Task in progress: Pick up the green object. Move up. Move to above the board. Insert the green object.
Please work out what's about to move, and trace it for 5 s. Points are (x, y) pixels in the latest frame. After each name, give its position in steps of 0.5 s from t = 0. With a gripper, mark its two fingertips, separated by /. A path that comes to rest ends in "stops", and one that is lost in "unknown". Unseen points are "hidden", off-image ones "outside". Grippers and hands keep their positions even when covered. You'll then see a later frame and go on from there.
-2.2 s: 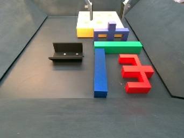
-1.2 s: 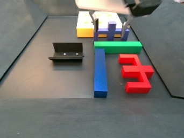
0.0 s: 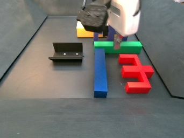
gripper: (105, 35)/(115, 47) (107, 31)/(112, 43) (117, 29)/(121, 40) (121, 35)/(125, 46) (119, 36)/(122, 47) (114, 39)/(117, 50) (113, 39)/(116, 51) (113, 41)/(115, 52) (114, 43)/(116, 48) (115, 43)/(116, 48) (114, 41)/(115, 46)

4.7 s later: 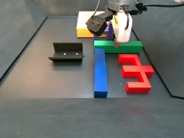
green bar: (118, 47) (119, 46) (119, 40) (126, 11) hidden hidden hidden hidden hidden hidden hidden
gripper: (114, 41)/(115, 46) (114, 41)/(116, 45) (115, 34)/(116, 39) (121, 9)/(123, 12) outside outside outside outside outside outside outside

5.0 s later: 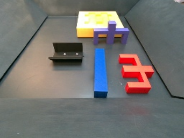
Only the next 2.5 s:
green bar: hidden hidden (108, 3) (107, 9) (107, 15) (107, 17)
gripper: outside outside outside (103, 6)/(110, 6) (102, 13)/(109, 13) (102, 14)/(109, 14)

